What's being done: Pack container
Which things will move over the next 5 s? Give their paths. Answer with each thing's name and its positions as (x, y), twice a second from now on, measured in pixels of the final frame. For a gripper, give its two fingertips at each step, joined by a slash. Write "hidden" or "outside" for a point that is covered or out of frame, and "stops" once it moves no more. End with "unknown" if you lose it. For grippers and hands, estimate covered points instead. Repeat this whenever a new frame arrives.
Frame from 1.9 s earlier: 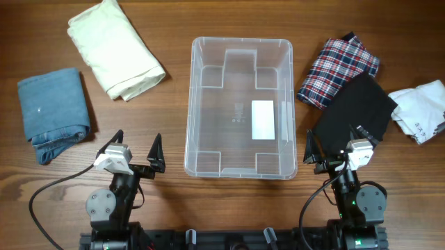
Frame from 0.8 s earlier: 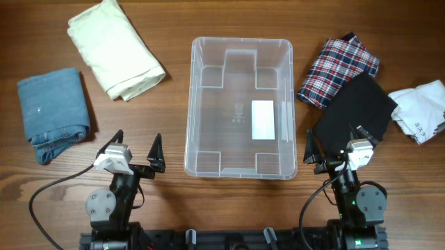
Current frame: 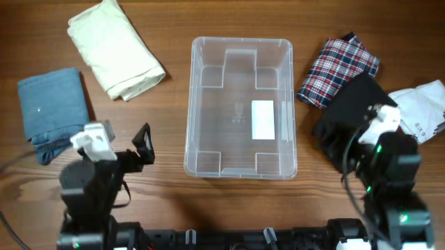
black folded garment: (355, 115) (356, 115) (357, 115) (371, 92) (224, 87) (228, 101) stops
plaid folded garment: (338, 72) (337, 71) (336, 71) (336, 70) (336, 70) (336, 74) (335, 75) (339, 68) (290, 97) (256, 124) (257, 125)
robot's left gripper: (112, 129)/(149, 126) (114, 124)/(151, 117) (114, 124)/(151, 117) (114, 124)/(151, 117) (115, 126)/(151, 119) stops
robot's right gripper: (323, 116)/(359, 124) (377, 114)/(409, 136) (357, 124)/(370, 139) (378, 96)/(380, 97) (235, 87)/(236, 87) (265, 54)/(302, 50) (345, 82)/(368, 101) (339, 82)/(340, 83) (296, 94)/(298, 93) (253, 116)/(282, 110) (276, 91)/(277, 91)

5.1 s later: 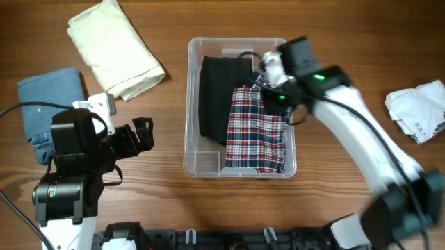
white printed shirt: (419, 111) (419, 111) (419, 111) (419, 111) (419, 111) (412, 105) (361, 113) (299, 126) (236, 138) (223, 143) (222, 144)
robot's right gripper: (265, 100)/(266, 100) (265, 86)/(267, 85) (252, 114)/(252, 114) (305, 39)/(348, 37) (443, 118)/outside (425, 118)/(425, 118) (355, 54)/(355, 54) (230, 119)/(231, 119) (232, 137)/(264, 129) (240, 144)/(240, 144) (244, 97)/(279, 84)

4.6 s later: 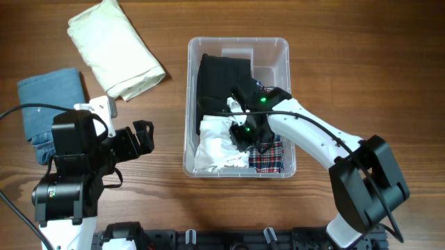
black folded garment: (224, 99) (224, 99) (224, 99) (224, 99) (224, 99) (224, 99) hidden (222, 99) (226, 99) (233, 99) (230, 101)
plaid folded garment: (254, 127) (254, 127) (254, 127) (254, 127) (254, 127) (254, 127) (254, 127) (253, 127) (257, 127) (264, 126) (261, 130)
white printed shirt: (222, 144) (222, 144) (222, 144) (222, 144) (222, 144) (222, 144) (222, 144) (222, 144) (226, 143) (234, 143) (230, 147)
folded blue jeans: (54, 113) (54, 113) (54, 113) (70, 101) (74, 88) (166, 65) (242, 68) (244, 84) (244, 90) (251, 91) (247, 94)
clear plastic container: (239, 108) (239, 108) (239, 108) (239, 108) (239, 108) (239, 108) (239, 108) (238, 108) (242, 107) (249, 107) (247, 110)
robot's left gripper: (117, 132)/(153, 125) (99, 126)/(135, 111) (11, 149)/(17, 115) (38, 132)/(45, 109) (79, 113)/(79, 111) (148, 72)/(149, 72) (250, 88)/(253, 87) (230, 97)/(254, 87) (207, 78)/(207, 78) (252, 117)/(252, 117) (124, 84)/(159, 70)
robot's right gripper: (239, 144)/(239, 144) (259, 99)/(295, 89) (263, 116)/(298, 108) (264, 116)/(298, 110) (264, 116)/(298, 110) (347, 86)/(392, 101) (359, 91)/(402, 109) (358, 92)/(402, 109) (356, 91)/(399, 108) stops

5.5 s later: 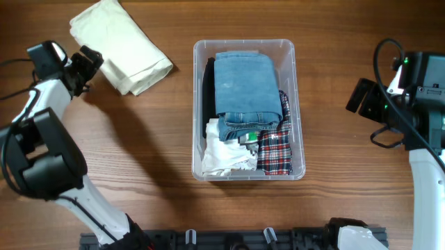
black folded garment: (230, 101) (230, 101) hidden hidden (230, 101) (230, 101) (230, 101) (238, 103) (244, 104) stops
plaid folded garment: (261, 130) (261, 130) (261, 130) (261, 130) (261, 130) (261, 130) (261, 130) (270, 132) (277, 135) stops
white printed shirt: (230, 147) (230, 147) (230, 147) (230, 147) (230, 147) (230, 147) (230, 147) (237, 148) (243, 149) stops
folded blue jeans: (247, 94) (247, 94) (247, 94) (247, 94) (247, 94) hidden hidden (263, 99) stops
cream folded garment: (120, 47) (137, 49) (173, 63) (232, 96) (258, 106) (256, 108) (254, 110) (259, 112) stops
clear plastic container: (247, 110) (247, 110) (247, 110) (247, 110) (247, 110) (247, 110) (247, 110) (255, 112) (263, 113) stops
robot's left gripper: (83, 75)/(101, 53) (127, 51)/(127, 50) (131, 35)/(132, 34) (251, 90)/(252, 91) (258, 92)/(260, 92) (239, 105)/(257, 102) (225, 68)/(225, 68) (250, 110)/(250, 110) (146, 70)/(181, 59) (110, 132)/(149, 121) (104, 180)/(142, 171)
robot's right gripper: (354, 94)/(398, 110) (351, 95)/(396, 108) (348, 96)/(391, 110) (345, 97)/(387, 110) (344, 98)/(387, 110) (344, 98)/(387, 111) (344, 97)/(386, 110) (344, 98)/(386, 110) (317, 70)/(356, 74) (332, 120)/(375, 125) (330, 158)/(371, 164)

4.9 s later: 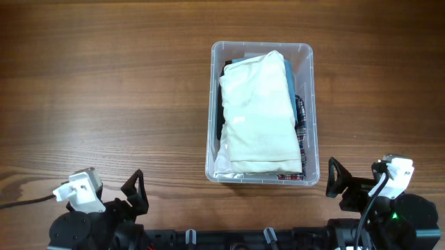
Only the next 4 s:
robot's left gripper: (104, 180)/(142, 171) (104, 180)/(142, 171) (104, 180)/(142, 171) (91, 173)/(129, 160) (106, 135)/(144, 130) stops
robot's right gripper: (330, 158)/(371, 164) (327, 131)/(373, 127) (309, 130)/(347, 124) stops

